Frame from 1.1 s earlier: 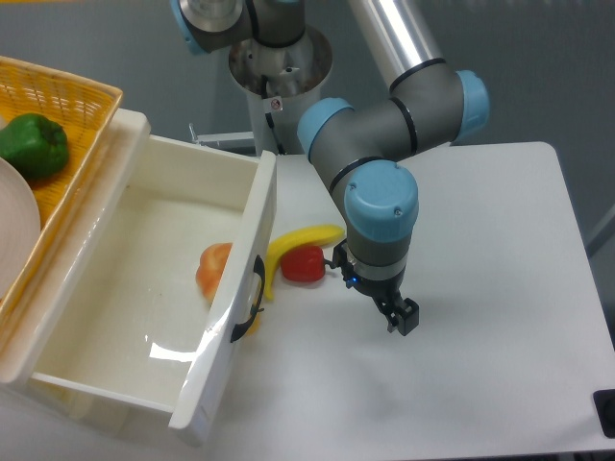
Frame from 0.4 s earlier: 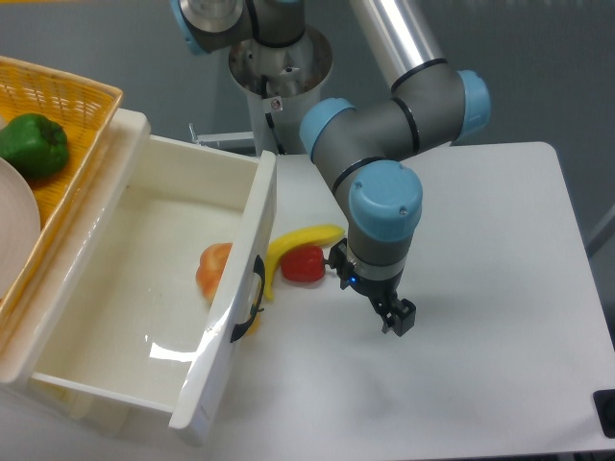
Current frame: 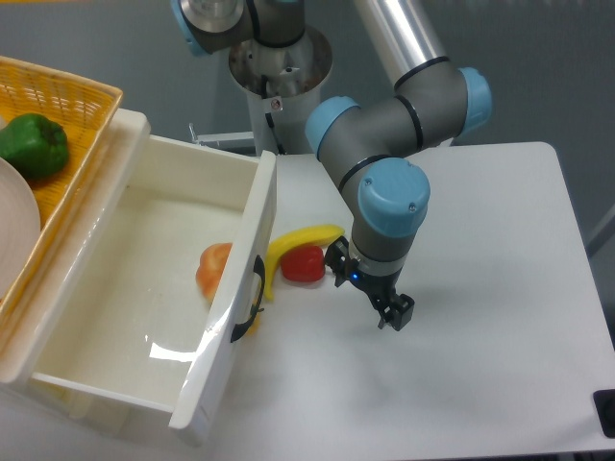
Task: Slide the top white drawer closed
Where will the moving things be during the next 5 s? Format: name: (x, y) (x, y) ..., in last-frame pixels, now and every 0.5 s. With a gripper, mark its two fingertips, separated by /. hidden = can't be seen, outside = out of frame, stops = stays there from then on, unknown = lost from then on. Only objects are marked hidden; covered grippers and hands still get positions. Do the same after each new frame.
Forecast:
white drawer with black handle: (157, 282) (157, 282) (157, 282) (157, 282) (157, 282) (157, 282) (157, 282) (157, 282) (151, 280) (147, 279) (141, 277)
orange bread roll: (220, 272) (220, 272) (220, 272) (220, 272) (220, 272) (220, 272) (220, 272) (220, 272) (214, 269) (209, 267) (199, 266)
gripper: (382, 322)/(343, 284) (370, 329)/(322, 299) (333, 320)/(323, 314) (289, 299)/(289, 299) (279, 310)/(279, 310) (272, 308)/(272, 308) (266, 306)/(266, 306) (265, 304)/(265, 304) (257, 300)/(257, 300) (251, 297)/(251, 297) (239, 295)/(239, 295)

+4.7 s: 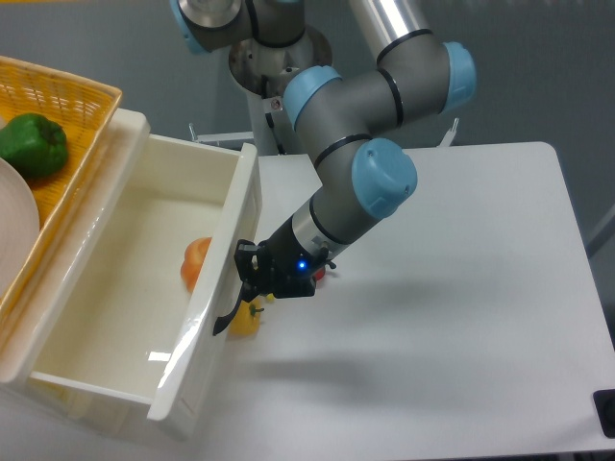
white drawer with black handle: (144, 279) (138, 277) (131, 275) (120, 272) (112, 269) (106, 266) (100, 264) (95, 262) stops
orange bread roll: (205, 266) (195, 265) (182, 262) (162, 258) (146, 255) (134, 253) hidden hidden hidden hidden hidden
gripper: (246, 296)/(246, 296) (235, 295)/(235, 295) (221, 290)/(221, 290) (201, 281)/(201, 281) (183, 278)/(183, 278) (173, 273)/(173, 273) (163, 269)/(163, 269) (154, 265)/(154, 265) (147, 263)/(147, 263) (170, 275)/(158, 268) (256, 294)/(216, 276)

